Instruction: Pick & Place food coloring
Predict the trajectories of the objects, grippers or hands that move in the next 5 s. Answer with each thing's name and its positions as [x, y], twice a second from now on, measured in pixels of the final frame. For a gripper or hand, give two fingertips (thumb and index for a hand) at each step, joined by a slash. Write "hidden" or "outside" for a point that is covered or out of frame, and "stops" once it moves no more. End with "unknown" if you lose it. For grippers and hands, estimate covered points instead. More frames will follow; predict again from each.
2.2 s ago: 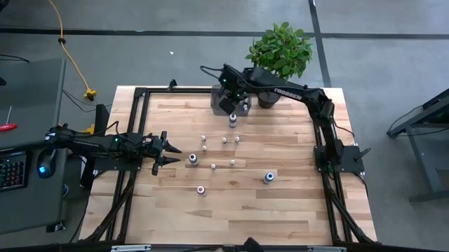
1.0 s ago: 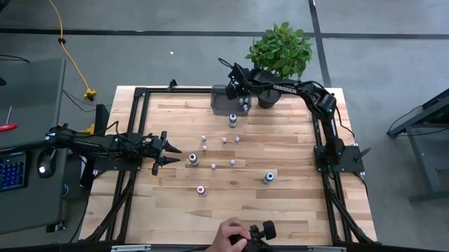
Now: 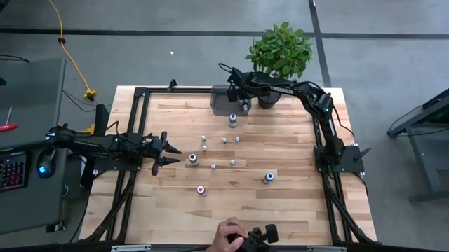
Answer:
human hand: [243, 239]/[248, 236] [241, 239]/[247, 236] [241, 239]/[247, 236] [241, 240]/[247, 237] [240, 243]/[244, 239] [234, 250]/[238, 247] outside outside outside outside outside
robot's right gripper: [244, 95]/[247, 94] [244, 96]/[246, 96] [243, 96]/[247, 96] [242, 96]/[245, 95] [239, 92]/[243, 91] [231, 93]/[235, 92] [218, 103]/[221, 101] [223, 129]/[225, 125] [238, 162]/[239, 158] [235, 167]/[235, 163] [235, 161]/[235, 157]

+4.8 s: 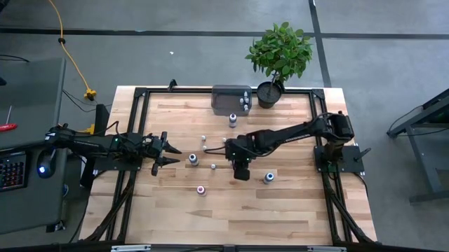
robot's right gripper: [235, 165]/[235, 161] [234, 162]/[234, 158] [233, 164]/[233, 160] [232, 164]/[233, 158] [232, 164]/[232, 159] [232, 162]/[232, 160] [230, 160]/[230, 158] [232, 145]/[233, 143] [234, 114]/[235, 112] [224, 95]/[226, 93] [230, 100]/[232, 99]

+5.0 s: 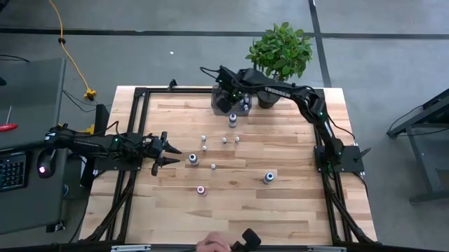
human hand: [224, 251]/[230, 250] [227, 251]/[233, 248] [228, 251]/[234, 248] [231, 248]/[236, 244] [230, 248]/[235, 246] [230, 248]/[235, 246] [230, 248]/[235, 246] [231, 249]/[236, 247] [233, 251]/[238, 248] [234, 251]/[239, 249] outside
robot's right gripper: [230, 100]/[232, 99] [237, 103]/[238, 102] [236, 107]/[238, 105] [238, 107]/[240, 105] [237, 107]/[239, 106] [237, 108]/[239, 106] [237, 108]/[239, 107] [236, 109]/[240, 106] [234, 106]/[238, 103] [224, 102]/[229, 98] [232, 124]/[235, 120]

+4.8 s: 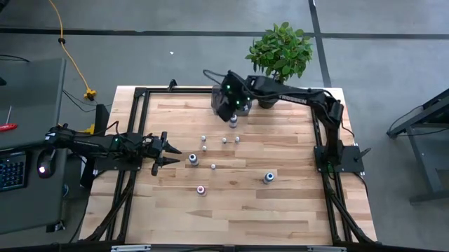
robot's right gripper: [223, 111]/[227, 108] [244, 136]/[247, 131] [240, 144]/[243, 140] [240, 146]/[243, 139] [239, 141]/[243, 134] [236, 143]/[240, 135] [234, 142]/[237, 136] [235, 141]/[237, 136] [236, 140]/[237, 137] [236, 140]/[237, 138] [232, 138]/[233, 136]

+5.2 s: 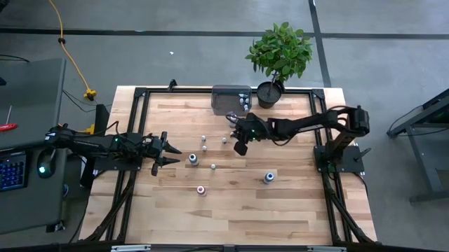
human hand: outside outside outside [236, 251]/[241, 249] [237, 249]/[241, 244] [238, 245]/[242, 240] [238, 242]/[243, 238] [238, 242]/[242, 238] [238, 243]/[242, 238] [240, 249]/[243, 244] [238, 251]/[243, 251]
robot's right gripper: [231, 135]/[232, 133] [228, 113]/[229, 111] [225, 96]/[226, 94] [224, 94]/[226, 93] [229, 94]/[231, 93] [236, 92]/[238, 92] [237, 93]/[239, 92] [237, 94]/[240, 93] [236, 94]/[240, 93] [234, 91]/[238, 89] [225, 97]/[228, 94]

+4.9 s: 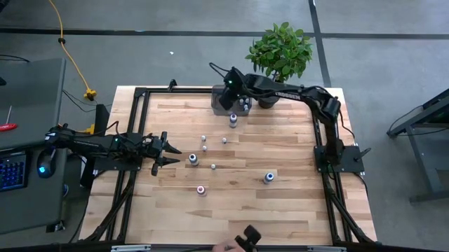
robot's right gripper: [228, 94]/[231, 91] [216, 119]/[217, 114] [226, 140]/[225, 135] stops

